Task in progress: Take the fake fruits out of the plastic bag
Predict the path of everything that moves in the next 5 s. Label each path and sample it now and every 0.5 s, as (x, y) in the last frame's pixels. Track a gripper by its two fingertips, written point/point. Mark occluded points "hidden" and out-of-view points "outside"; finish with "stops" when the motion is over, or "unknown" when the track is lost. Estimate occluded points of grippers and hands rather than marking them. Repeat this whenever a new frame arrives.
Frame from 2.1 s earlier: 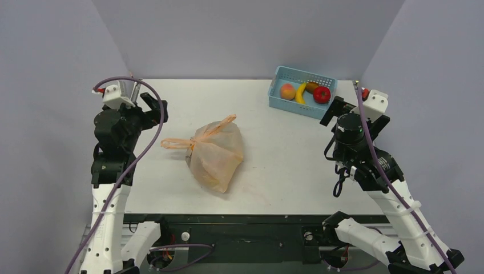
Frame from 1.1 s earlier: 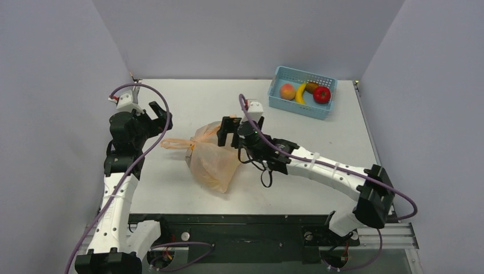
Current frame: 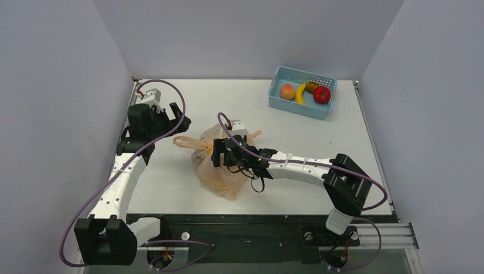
translucent orange plastic bag: (222, 160) (229, 160) (232, 160) stops
robot's left gripper: (170, 125)/(190, 120) (196, 118)/(215, 116) (203, 128)/(221, 126) (213, 135)/(228, 135) (222, 140)/(231, 141) (227, 141)/(228, 142) (216, 131)/(217, 131) stops
robot's right gripper: (212, 157)/(230, 154) (235, 159)/(254, 156) (237, 164)/(255, 159) (240, 160)/(255, 157) (236, 155)/(250, 151) (236, 156)/(239, 155) (242, 164)/(243, 163) (242, 163)/(246, 161) (228, 149)/(241, 145) (229, 155)/(236, 153) (230, 155)/(234, 154)

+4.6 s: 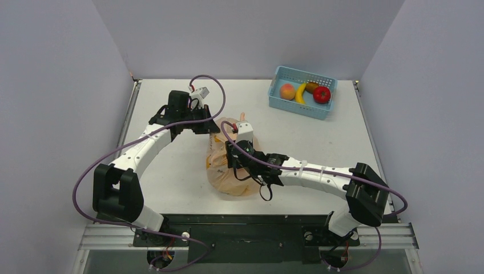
translucent orange plastic bag: (234, 157) (232, 157) (231, 156) (233, 155) (234, 155) (232, 154) (228, 153) (219, 164) (215, 170) (217, 172) (220, 174)
robot's left gripper: (219, 130)/(220, 130) (214, 129)/(215, 129) (206, 126)/(207, 126) (210, 127)/(211, 127) (211, 127)/(212, 127) (206, 124)/(207, 124) (198, 121)/(199, 121) (185, 139)/(186, 139) (185, 138)/(197, 137) (205, 131)/(223, 138) (217, 131)/(231, 141)
robot's right gripper: (227, 156)/(238, 153) (232, 155)/(234, 155) (243, 162)/(245, 161) (242, 148)/(252, 145) (232, 150)/(243, 145) (237, 148)/(239, 148) (248, 150)/(250, 149) (244, 151)/(246, 150) (242, 154)/(244, 153) (244, 154)/(246, 153) (246, 154)/(248, 153)

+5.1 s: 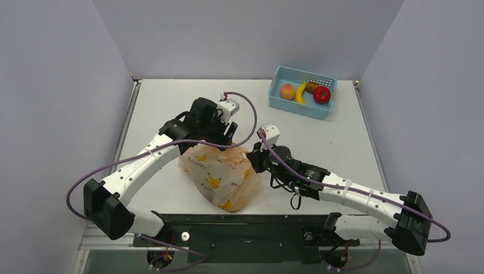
translucent orange plastic bag: (220, 174) (222, 170) (225, 162) (232, 145) (234, 147) stops
robot's left gripper: (219, 133)/(230, 142) (206, 132)/(209, 134) (184, 122)/(185, 122) (182, 119)/(183, 119) (197, 122)/(198, 122) (200, 123)/(201, 124) (199, 122)/(200, 123) (200, 123)/(203, 124) (188, 125)/(211, 129) (182, 124)/(205, 124) (200, 110)/(224, 114)
robot's right gripper: (247, 154)/(249, 154) (248, 152)/(250, 151) (250, 140)/(252, 140) (248, 112)/(250, 112) (236, 132)/(248, 130) (224, 121)/(242, 114) (234, 118)/(246, 113) (251, 116)/(254, 116) (254, 114)/(256, 114) (252, 114)/(254, 114) (253, 120)/(255, 119)

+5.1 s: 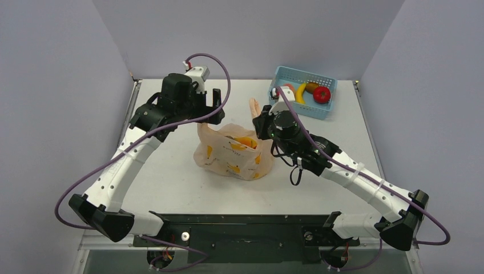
translucent orange plastic bag: (234, 150) (233, 144) (197, 110) (214, 131) (218, 133) (219, 133) (221, 134) (222, 134) (224, 136) (225, 138) (227, 141)
yellow fake banana: (246, 143) hidden hidden (233, 135) (234, 137) (235, 137) (235, 137) (235, 137) (237, 136) (238, 138) (242, 139)
red-orange fake mango: hidden hidden hidden (223, 134) hidden (228, 137) (228, 137) (228, 137) (229, 136) (231, 137) (234, 138)
dark purple fake fruit: hidden hidden hidden (208, 139) (215, 141) (216, 142) (216, 142) (217, 143) (218, 143) (219, 146) (221, 147)
robot's left gripper: (201, 110)/(224, 114) (186, 91)/(189, 91) (144, 82)/(145, 82) (177, 157)/(178, 157) (183, 166)/(184, 165) (190, 167)/(190, 166) (193, 166)/(194, 166) (193, 168)/(194, 168) (176, 167)/(189, 164) (179, 138)/(197, 134) (214, 120)/(237, 128)
robot's right gripper: (253, 120)/(255, 120) (254, 107)/(256, 107) (228, 64)/(230, 65) (254, 118)/(256, 118) (263, 117)/(266, 118) (262, 118)/(274, 120) (243, 139)/(256, 143) (230, 139)/(240, 145) (240, 149)/(242, 149) (240, 156)/(242, 156) (241, 154)/(242, 155)

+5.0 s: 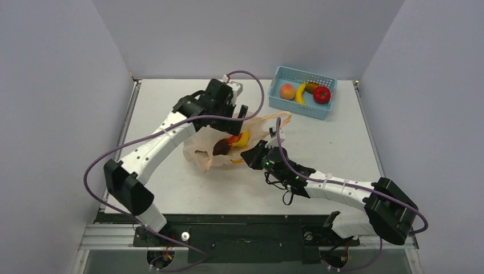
translucent orange plastic bag: (227, 142) (231, 140) (210, 143) (210, 147) (210, 150) (210, 149) (208, 153) (209, 156) (209, 160) (210, 161) (210, 164)
yellow fake banana: (242, 139) (245, 140) hidden (222, 138) (222, 139) (222, 139) (222, 140) (222, 141) (221, 149) (220, 151) (224, 153)
red-orange fake mango: (234, 139) (236, 139) (227, 154) (221, 150) (219, 150) (219, 149) (219, 149) (219, 149) (221, 154) (218, 152) hidden
dark purple fake fruit: (222, 148) (223, 146) (217, 155) (209, 155) (208, 156) (208, 158) (210, 158) (212, 164) (212, 166) (212, 167) hidden
green fake fruit: hidden (206, 148) (194, 147) (200, 161) hidden hidden hidden hidden (198, 156) stops
robot's left gripper: (217, 123)/(239, 131) (217, 132)/(220, 133) (171, 130)/(172, 130) (195, 142)/(195, 142) (201, 137)/(202, 137) (201, 133)/(201, 133) (199, 125)/(199, 125) (196, 136)/(196, 136) (192, 139)/(193, 139) (188, 150)/(188, 150) (187, 156)/(187, 156)
robot's right gripper: (241, 154)/(242, 154) (243, 154)/(245, 154) (242, 162)/(244, 162) (242, 146)/(253, 145) (239, 165)/(253, 155) (207, 187)/(211, 181) (212, 198)/(213, 196) (194, 218)/(203, 205) (213, 200)/(224, 186) (213, 176)/(221, 172) (209, 169)/(219, 163)

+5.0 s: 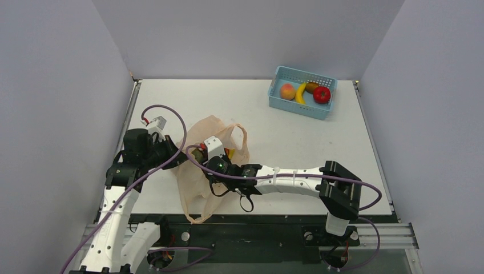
robot's left gripper: (187, 156)/(187, 156) (187, 159)/(188, 159) (186, 160)/(187, 160) (186, 161)/(187, 160) (187, 161)/(188, 161) (183, 162)/(184, 162) (187, 165)/(188, 165) stops
robot's right gripper: (209, 170)/(218, 164) (205, 173)/(219, 163) (200, 173)/(213, 163) (206, 169)/(213, 163) (200, 166)/(211, 159) (188, 166)/(204, 155) (190, 164)/(200, 157) (201, 162)/(205, 160) (204, 160)/(207, 159) (193, 169)/(212, 158) (194, 176)/(212, 166)

